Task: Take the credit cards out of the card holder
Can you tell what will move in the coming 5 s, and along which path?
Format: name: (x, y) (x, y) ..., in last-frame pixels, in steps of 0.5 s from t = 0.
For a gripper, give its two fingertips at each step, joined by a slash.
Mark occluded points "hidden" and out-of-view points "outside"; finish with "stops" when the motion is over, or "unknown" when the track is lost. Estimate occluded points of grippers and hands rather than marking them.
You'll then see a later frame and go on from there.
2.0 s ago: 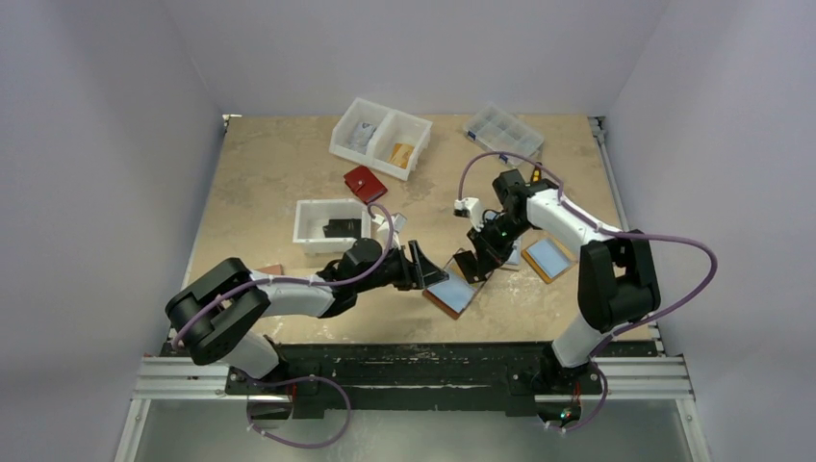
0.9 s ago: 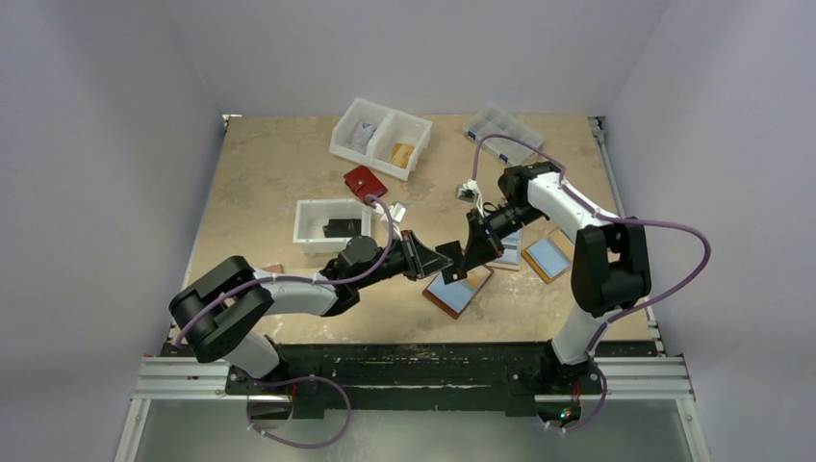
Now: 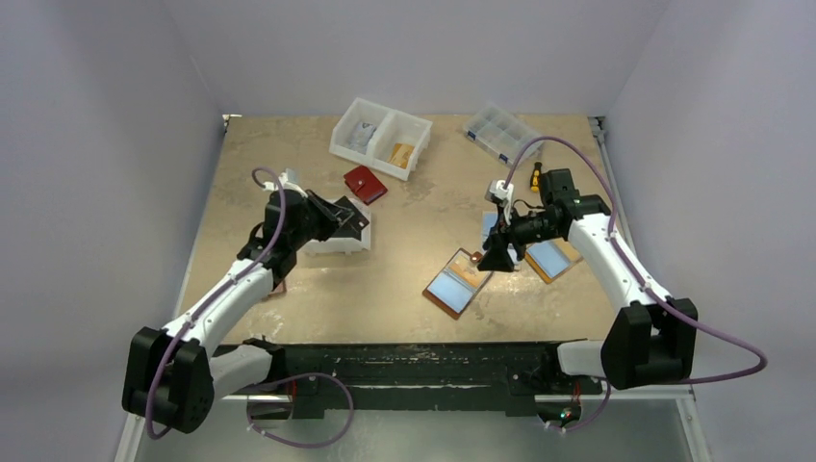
black card: (349, 217) (330, 229) (325, 233) (323, 236) (323, 236) hidden hidden hidden hidden hidden (323, 236)
robot's left gripper: (351, 213)/(352, 212) (326, 225)/(328, 223) (315, 226)/(333, 205) (329, 220)/(350, 202) (350, 224)/(367, 211) (370, 228)/(391, 220) (371, 233)/(393, 229) (373, 238)/(395, 236) (376, 240)/(397, 238) (382, 243)/(403, 236) (415, 273)/(433, 267)
robot's right gripper: (477, 266)/(483, 247) (488, 264)/(497, 243) (524, 259)/(536, 245) (531, 257)/(545, 245) (529, 260)/(543, 244) (531, 260)/(541, 243) (531, 258)/(543, 242) (530, 257)/(543, 244) (531, 257)/(544, 243) (510, 261)/(517, 239) (480, 267)/(480, 259)

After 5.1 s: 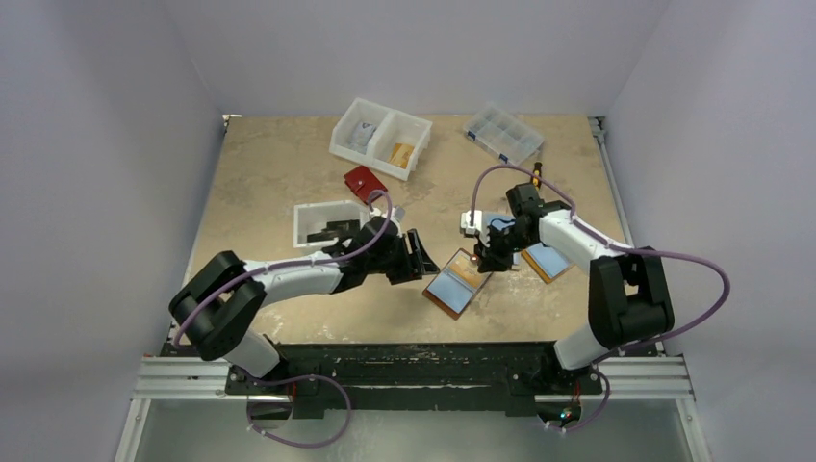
robot's left gripper: (421, 275)/(438, 270) (441, 274)/(452, 270) (449, 277)/(458, 274) (449, 278)/(458, 275) (449, 279)/(460, 274) (449, 278)/(459, 271) (452, 267)/(455, 265) (451, 268)/(456, 267) (452, 271)/(460, 268) (453, 273)/(459, 270) (454, 273)/(455, 273)
robot's right gripper: (478, 271)/(478, 265) (474, 274)/(475, 270) (474, 271)/(478, 263) (473, 277)/(477, 268) (468, 279)/(472, 271) (470, 276)/(472, 272) (465, 280)/(466, 277) (471, 267)/(474, 263) (475, 270)/(476, 269) stops

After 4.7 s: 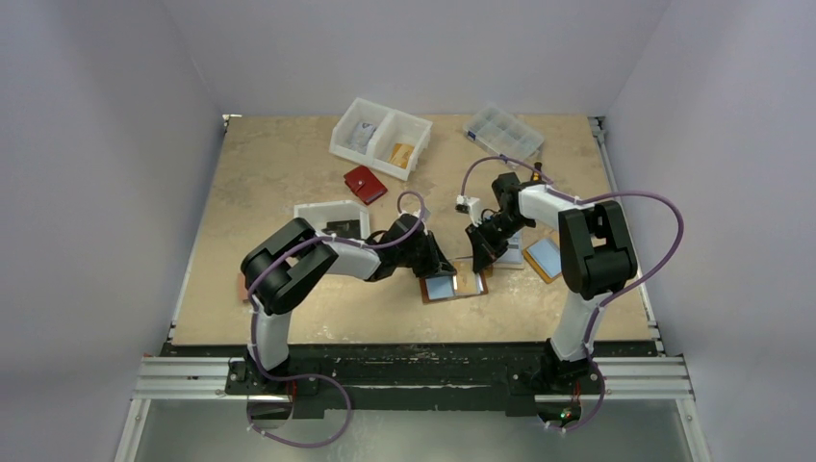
gold card: (465, 278) (462, 280) (452, 281) (451, 281) (451, 281) (432, 274) (413, 259) (394, 233) (387, 195) (386, 157) (391, 142)
robot's left gripper: (454, 273)/(455, 273) (452, 275)/(453, 274) (440, 277)/(441, 277) (440, 282)/(448, 278) (446, 282)/(446, 282) (428, 277)/(429, 277) (407, 258)/(408, 258) (388, 233)/(389, 233) (379, 194)/(380, 194) (381, 159)/(382, 159) (389, 141)/(389, 141)

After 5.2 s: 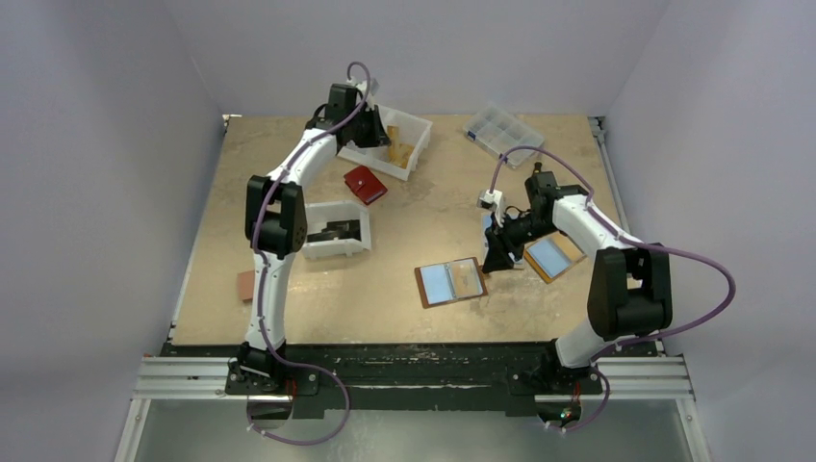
robot's left gripper: (389, 143)/(390, 143) (390, 147)/(391, 147) (389, 145)/(390, 145) (397, 148)/(403, 148) (377, 115)/(394, 114) (279, 155)/(311, 140) (276, 183)/(310, 171) (280, 164)/(314, 153) (294, 158)/(327, 150) stops
robot's right gripper: (482, 270)/(486, 259) (483, 269)/(487, 259) (483, 269)/(487, 259) (484, 269)/(487, 259) (485, 269)/(489, 258) (511, 219)/(523, 201) (545, 164)/(578, 144) (550, 159)/(584, 143) (553, 158)/(589, 142) stops

